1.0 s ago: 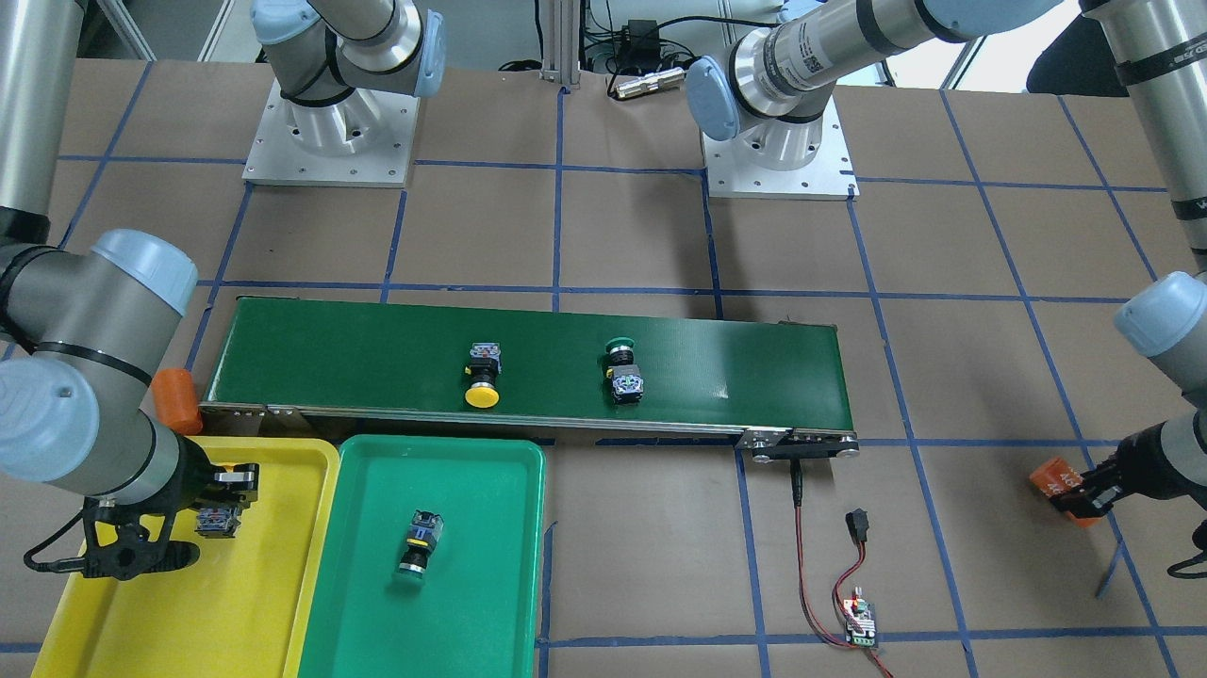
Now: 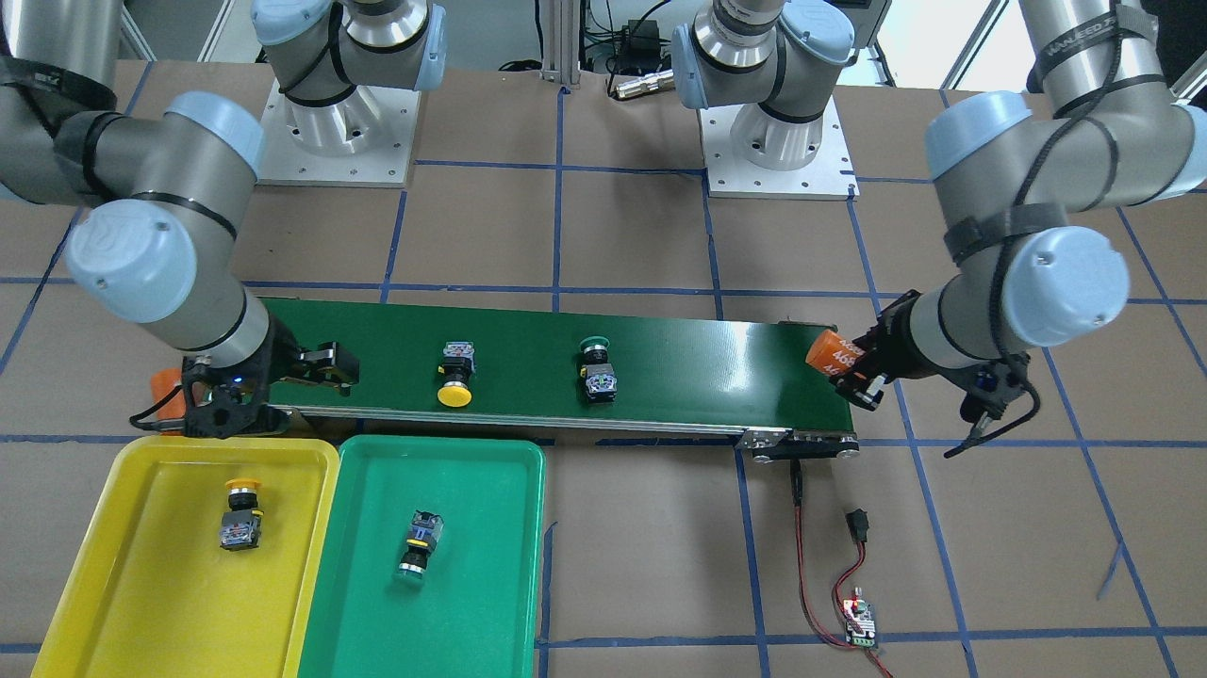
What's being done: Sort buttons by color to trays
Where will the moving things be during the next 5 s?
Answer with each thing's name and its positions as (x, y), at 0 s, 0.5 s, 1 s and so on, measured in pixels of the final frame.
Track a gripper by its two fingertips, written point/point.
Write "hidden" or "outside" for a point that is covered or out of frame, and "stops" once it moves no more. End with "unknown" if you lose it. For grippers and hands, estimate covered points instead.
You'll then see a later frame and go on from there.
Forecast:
yellow push button: (456, 375) (444, 375) (431, 375) (392, 390) (342, 415) (265, 470) (188, 525) (163, 544) stops
green push button: (596, 369) (583, 368) (570, 367) (557, 367) (543, 367) (529, 366) (516, 366) (501, 365) (486, 364) (471, 364) (456, 363)
orange cylinder marked 4680: (839, 358) (802, 368) (766, 378) (750, 378) (739, 375) (726, 373) (712, 372) (698, 371) (683, 370) (669, 369) (655, 368)
robot's left gripper: (860, 351)/(843, 383) (786, 357)/(773, 390) (783, 362)/(766, 407) (843, 341)/(800, 397) (864, 297)/(787, 322) (867, 293)/(779, 284) (856, 254)/(765, 250) (856, 216)/(765, 219) (842, 239)/(757, 243) (829, 252)/(749, 262) (827, 258)/(747, 270)
robot's right gripper: (339, 391)/(265, 397) (430, 354)/(358, 356) (456, 353)/(390, 355) (439, 361)/(397, 363) (357, 403)/(323, 404) (212, 494)/(174, 497) (178, 514)/(126, 523) (220, 471)/(132, 486) (318, 377)/(236, 383) (385, 334)/(310, 335) (390, 331)/(316, 332)

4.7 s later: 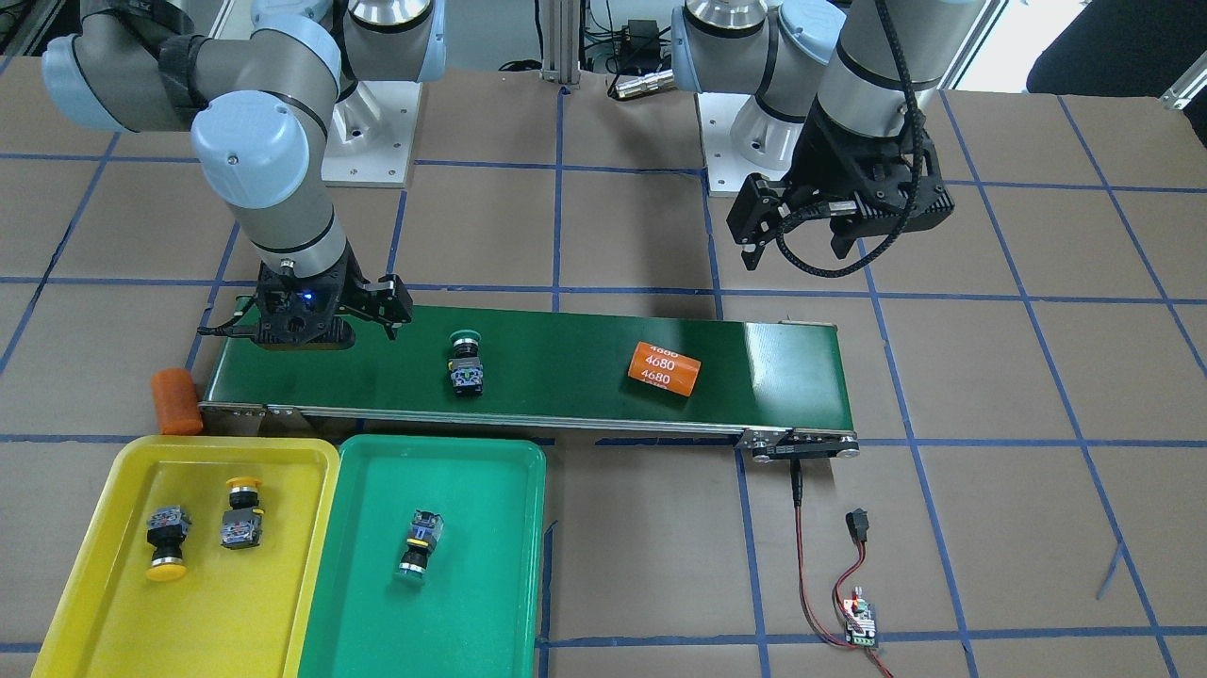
green push button: (466, 363) (450, 362) (435, 362) (423, 362) (411, 362) hidden hidden hidden (347, 552) stops
orange cylinder marked 4680: (664, 369) (649, 368) (635, 367) (621, 366) (607, 365) (594, 365) (580, 364) (566, 363) (553, 363) (541, 363) (529, 362)
robot's left gripper: (830, 255)/(750, 265) (827, 258)/(747, 269) (836, 254)/(754, 262) (844, 244)/(759, 251) (852, 238)/(766, 244) (857, 233)/(771, 237) (860, 229)/(773, 231) (863, 221)/(775, 222) (856, 211)/(768, 212) (861, 193)/(773, 194) (844, 198)/(757, 195)
robot's right gripper: (389, 332)/(315, 333) (392, 331)/(317, 332) (416, 338)/(343, 340) (431, 349)/(364, 351) (432, 359)/(372, 360) (418, 367)/(383, 368) (408, 445)/(373, 447) (402, 540)/(365, 543) (409, 487)/(325, 491) (396, 325)/(300, 331) (396, 265)/(305, 270)

